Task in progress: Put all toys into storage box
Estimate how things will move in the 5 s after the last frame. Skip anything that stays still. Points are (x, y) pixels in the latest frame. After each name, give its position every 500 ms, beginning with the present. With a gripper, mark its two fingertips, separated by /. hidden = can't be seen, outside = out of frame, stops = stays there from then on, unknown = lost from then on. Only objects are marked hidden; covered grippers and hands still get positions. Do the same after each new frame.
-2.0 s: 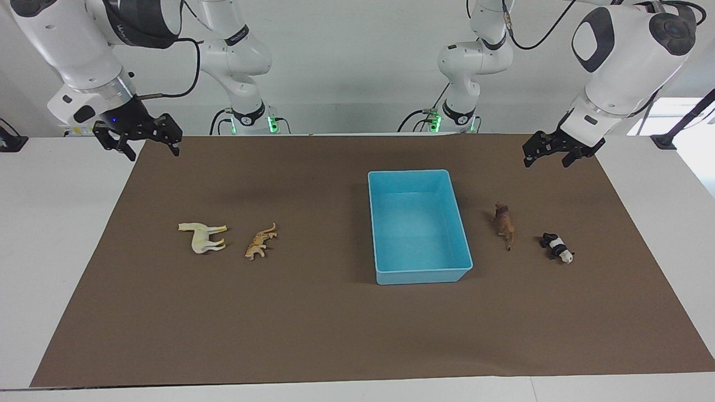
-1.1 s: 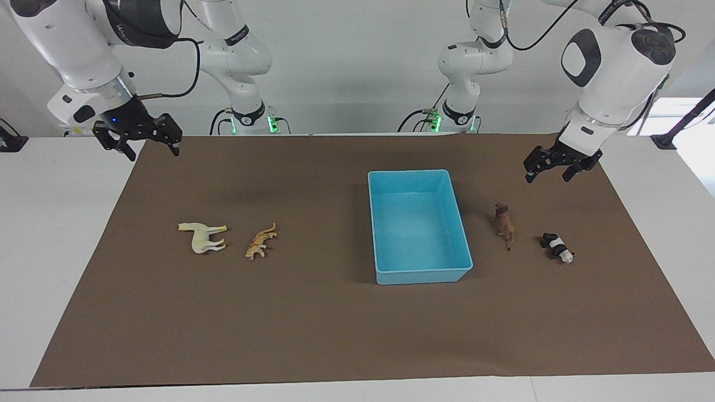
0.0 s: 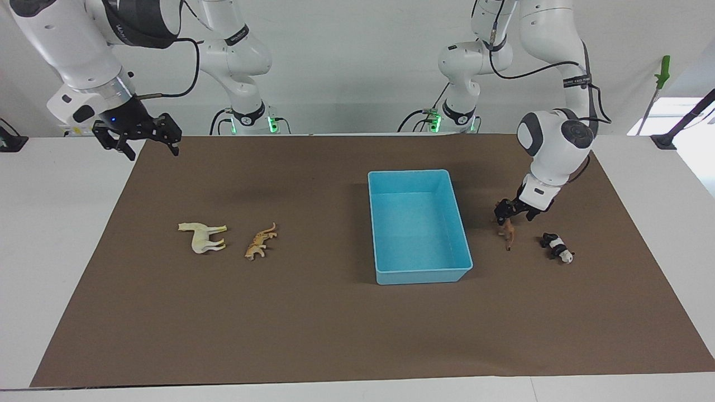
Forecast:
brown toy lion: (505, 224) (508, 226) (514, 217) (448, 216) (413, 216) (406, 216) stops
cream toy horse: (202, 237) (202, 237) (202, 237) (202, 237) (202, 237) (202, 237) (203, 237) (194, 238) (239, 229) (343, 202) (397, 221)
robot's left gripper: (502, 224)/(528, 219) (500, 224)/(514, 222) (506, 213)/(517, 210) (436, 213)/(445, 209) (449, 216)/(472, 202) (555, 229)/(581, 218) (554, 249)/(581, 242) (542, 246)/(568, 239) (537, 244)/(560, 237) (544, 243)/(557, 240) (548, 236)/(562, 232)
robot's right gripper: (134, 158)/(174, 153) (137, 191)/(177, 187) (165, 244)/(200, 236) (171, 243)/(205, 235) (177, 237)/(209, 231) (179, 239)/(211, 233) (185, 240)/(211, 236) (183, 239)/(198, 238) (230, 227)/(245, 229) (347, 193)/(361, 197) (369, 195)/(388, 201)

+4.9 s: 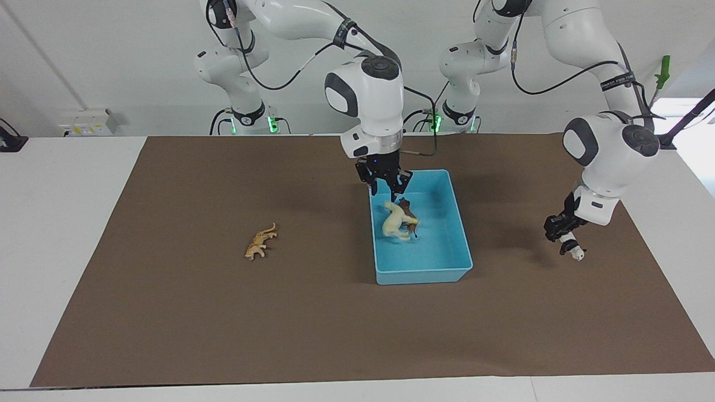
black and white toy panda: (569, 243) (493, 223) (404, 229) (389, 252) stops
orange toy tiger: (260, 242) (260, 242) (260, 242) (260, 242) (260, 242) (259, 242) (275, 235) (334, 214) (405, 208) (428, 213) (430, 213)
robot's left gripper: (551, 238)/(565, 233) (469, 215)/(482, 208) (406, 205)/(425, 195) (466, 191)/(491, 178) (524, 157)/(556, 153) stops
robot's right gripper: (377, 195)/(394, 201) (271, 204)/(308, 209) (238, 230)/(269, 236) (232, 231)/(261, 237) (238, 237)/(266, 242) (241, 240)/(267, 243) (248, 243)/(258, 244) (318, 217)/(329, 219) (395, 190)/(412, 192) (312, 185)/(348, 190) (173, 171)/(215, 174)

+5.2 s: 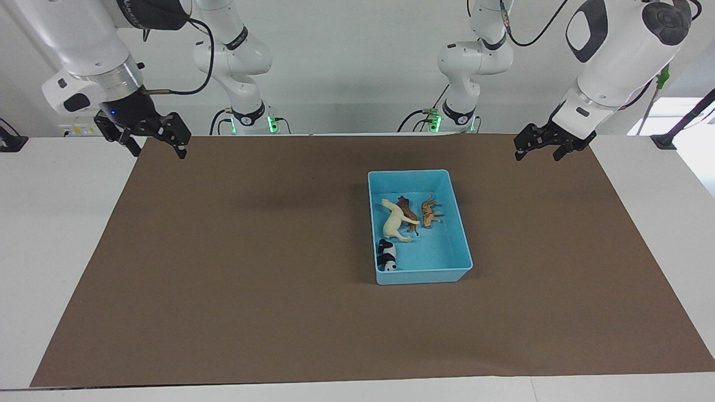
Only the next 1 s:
robot's right gripper: (138, 153)/(181, 156) (143, 169)/(183, 170) (141, 170)/(182, 170)

